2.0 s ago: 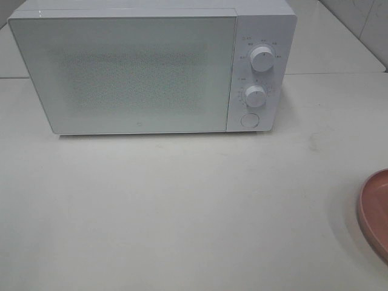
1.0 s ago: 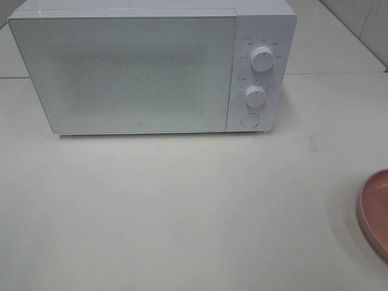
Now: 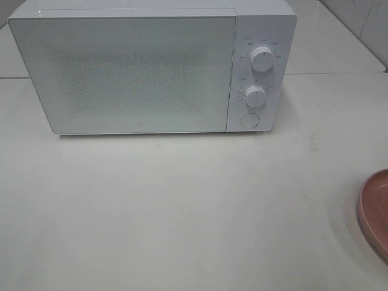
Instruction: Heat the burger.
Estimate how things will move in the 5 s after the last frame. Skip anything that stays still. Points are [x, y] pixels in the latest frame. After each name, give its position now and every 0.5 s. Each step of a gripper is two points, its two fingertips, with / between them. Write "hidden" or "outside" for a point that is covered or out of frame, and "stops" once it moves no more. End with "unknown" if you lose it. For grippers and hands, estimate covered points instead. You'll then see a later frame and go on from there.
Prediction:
black robot gripper: outside outside outside [356, 90]/[360, 88] [307, 111]/[311, 111] [267, 120]/[271, 120] [263, 114]/[267, 114] [270, 112]/[273, 114] [271, 118]/[273, 121] [272, 125]/[273, 129] [263, 123]/[263, 127]

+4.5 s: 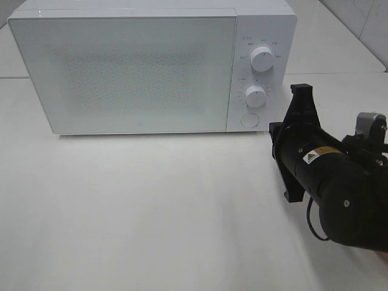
white microwave door: [130, 74] [130, 74] [130, 74] [130, 74] [130, 74] [130, 74] [125, 97] [94, 125] [92, 127] stops
black robot gripper: [272, 125]/[273, 129] [263, 123]/[263, 127] [253, 121]/[254, 125] [246, 120]/[247, 123] [247, 118]/[247, 122] [246, 118]/[247, 121] [246, 117]/[246, 121] [246, 117]/[246, 121] [247, 115]/[248, 119] [250, 125]/[251, 129] [248, 141]/[250, 144]

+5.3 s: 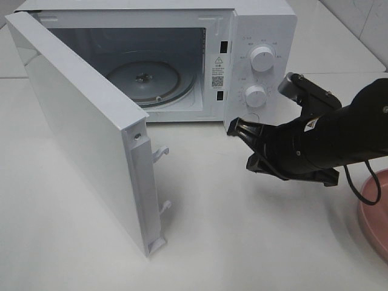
pink plate: [377, 213] [377, 213] [377, 213] [377, 213] [377, 213] [377, 213] [377, 213] [378, 214] [380, 214] [383, 212] [386, 211]
black robot gripper: [247, 165]/[250, 168] [286, 193]/[291, 196] [336, 210]/[342, 212] [366, 209]/[384, 208] [348, 215]/[387, 208] [338, 232]/[387, 221] [341, 238]/[383, 230] [355, 237]/[375, 232] [366, 237]/[375, 232] [374, 237]/[381, 231] [381, 236]/[387, 230]

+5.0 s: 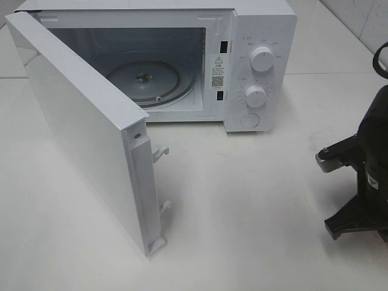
pink plate: [386, 211] hidden hidden hidden [345, 174] [304, 160] [271, 151] [247, 141] [232, 139] [217, 137] [207, 131]
burger: hidden hidden hidden hidden [348, 149] [301, 135] [260, 131] [230, 119] [214, 119] [199, 119] [188, 113]
black robot gripper: [381, 236]/[387, 230] [383, 221]/[387, 215] [375, 220]/[379, 212] [367, 220]/[371, 210] [356, 216]/[359, 204] [329, 199]/[330, 186] [301, 185]/[300, 171] [284, 170]/[281, 157] [277, 163]/[274, 151] [271, 156]/[266, 145] [259, 148]/[254, 137]

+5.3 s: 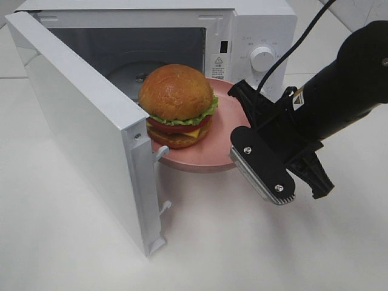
pink plate: [195, 124] [181, 118] [168, 110] [157, 99] [150, 90] [147, 84] [144, 80] stops
burger: [177, 105] [161, 99] [147, 90] [135, 80] [131, 71] [130, 64] [129, 60] stops
black robot gripper: [245, 139]/[240, 129] [228, 132]/[223, 122] [211, 123]/[206, 113] [194, 113]/[190, 103] [183, 104]/[179, 94] [174, 98]/[170, 89] [167, 96]/[165, 87] [162, 96]/[160, 86] [161, 98]/[159, 84] [163, 122]/[159, 62] [177, 123]/[174, 54]

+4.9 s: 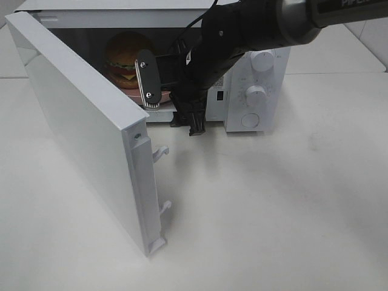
black robot gripper: [173, 124]/[169, 56] [193, 118]/[192, 46] [212, 117]/[216, 40] [236, 126]/[255, 40] outside outside outside outside outside outside outside

